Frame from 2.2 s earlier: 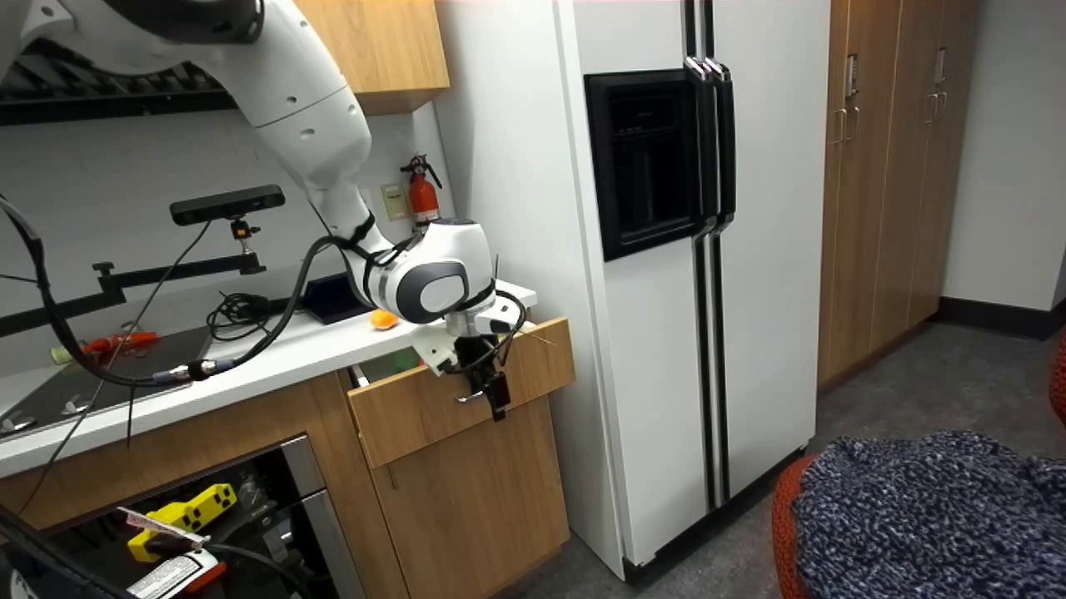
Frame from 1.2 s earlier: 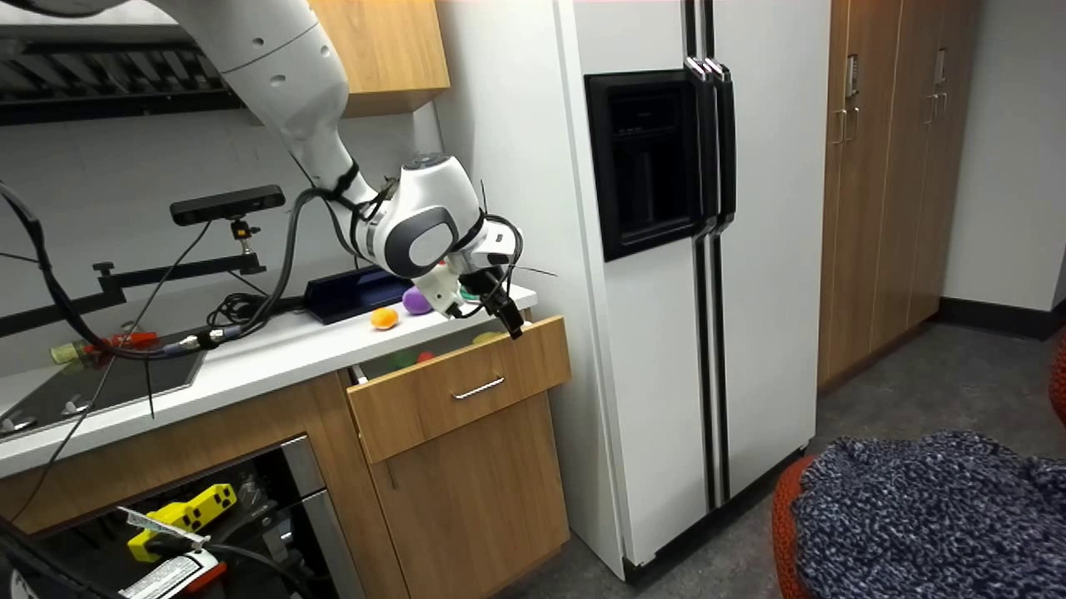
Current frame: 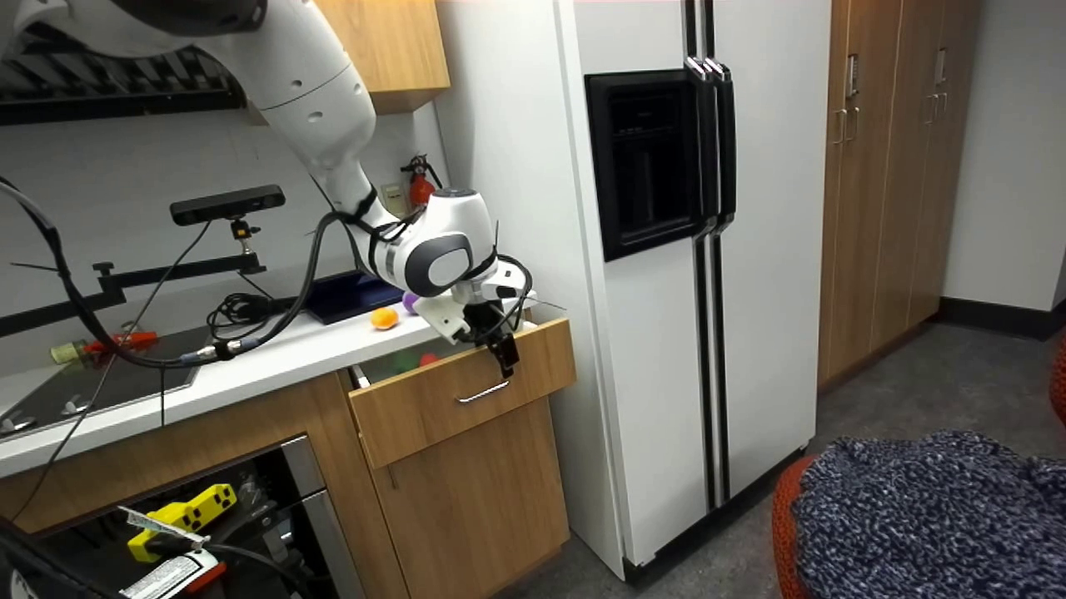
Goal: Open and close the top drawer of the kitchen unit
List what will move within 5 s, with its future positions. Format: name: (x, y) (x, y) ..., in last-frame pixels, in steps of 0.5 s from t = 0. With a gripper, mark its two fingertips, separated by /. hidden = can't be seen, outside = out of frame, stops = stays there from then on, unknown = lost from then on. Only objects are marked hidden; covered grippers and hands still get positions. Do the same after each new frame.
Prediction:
wooden drawer with metal handle: (463, 388) (476, 401) (490, 415) (500, 426) stops
gripper: (506, 374)/(482, 353) (537, 379)/(511, 366) (556, 393)/(534, 386) (552, 406)/(533, 403) (539, 372)/(519, 372) (526, 346)/(507, 346) (526, 347)/(506, 346) (549, 360)/(530, 360) (587, 373)/(574, 372) (582, 389)/(580, 387) (568, 399)/(568, 399)

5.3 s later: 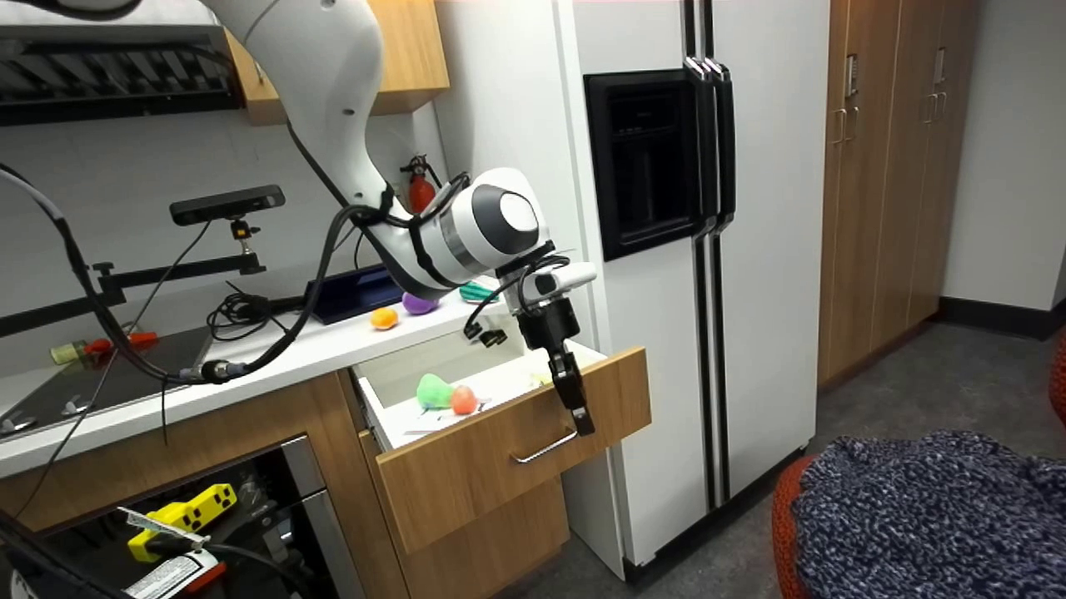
wooden drawer with metal handle: (500, 426) (500, 426) (492, 417) (477, 403) (461, 388) (452, 380) (445, 373) stops
gripper: (586, 431)/(586, 430) (601, 448)/(601, 448) (591, 437)/(591, 437) (556, 414)/(555, 414) (519, 405)/(519, 405) (500, 386)/(500, 386) (496, 371)/(496, 371) (493, 370)/(493, 370) (514, 371)/(514, 371) (540, 361)/(540, 361) (532, 335)/(531, 335)

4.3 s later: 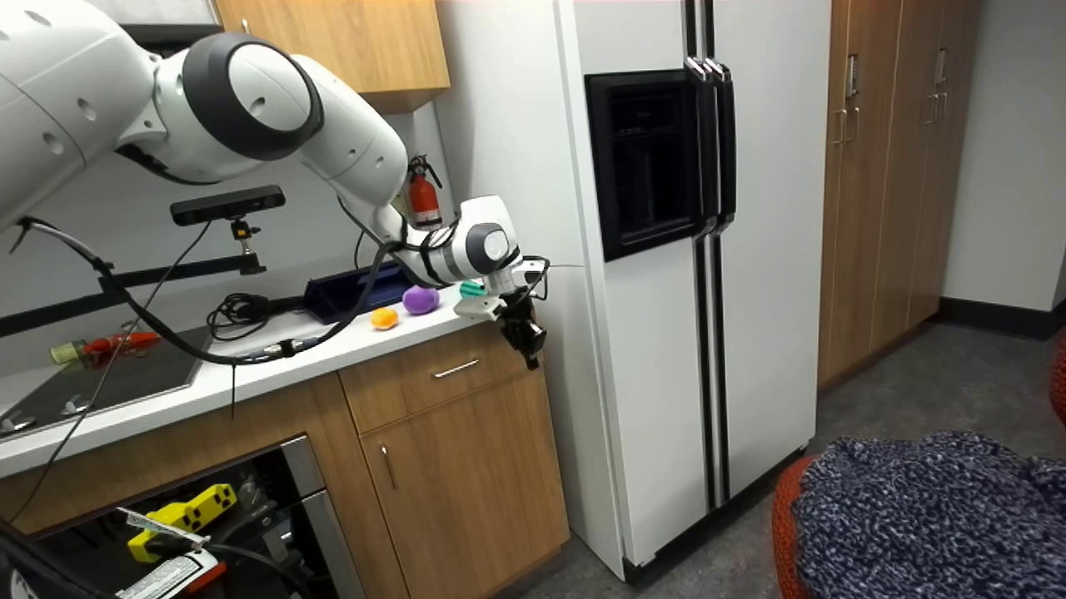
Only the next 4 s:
gripper: (534, 367)/(534, 367) (539, 343)/(539, 343) (511, 323)/(511, 323) (485, 298)/(485, 298) (458, 283)/(458, 283) (448, 276)/(444, 275) (460, 274)/(434, 269) (463, 274)/(425, 267) (463, 274)/(425, 267)

